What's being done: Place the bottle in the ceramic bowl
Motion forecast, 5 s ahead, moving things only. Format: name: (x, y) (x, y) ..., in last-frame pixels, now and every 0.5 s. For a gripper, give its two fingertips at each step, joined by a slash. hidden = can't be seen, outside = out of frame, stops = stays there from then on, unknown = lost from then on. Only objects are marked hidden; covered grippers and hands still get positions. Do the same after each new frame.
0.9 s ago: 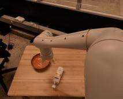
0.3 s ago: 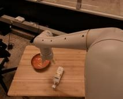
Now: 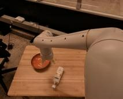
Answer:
robot's right gripper: (43, 65)/(55, 64) (43, 65)/(55, 64) (43, 65)/(55, 64) (43, 65)/(55, 64) (49, 68)/(61, 68) (50, 72)/(62, 72) (52, 72)/(63, 72) (53, 73)/(63, 73) (53, 74)/(64, 74) (53, 75)/(63, 74) (56, 74)/(60, 74)

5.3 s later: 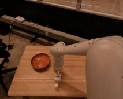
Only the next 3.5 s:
clear plastic bottle with white cap: (58, 75) (52, 69) (46, 63) (41, 59) (40, 61) stops
robot's right gripper: (58, 72)/(59, 72) (53, 64)/(54, 64) (45, 58)/(46, 58) (39, 56)/(41, 55) (35, 60)/(44, 56) (34, 61)/(45, 56) stops

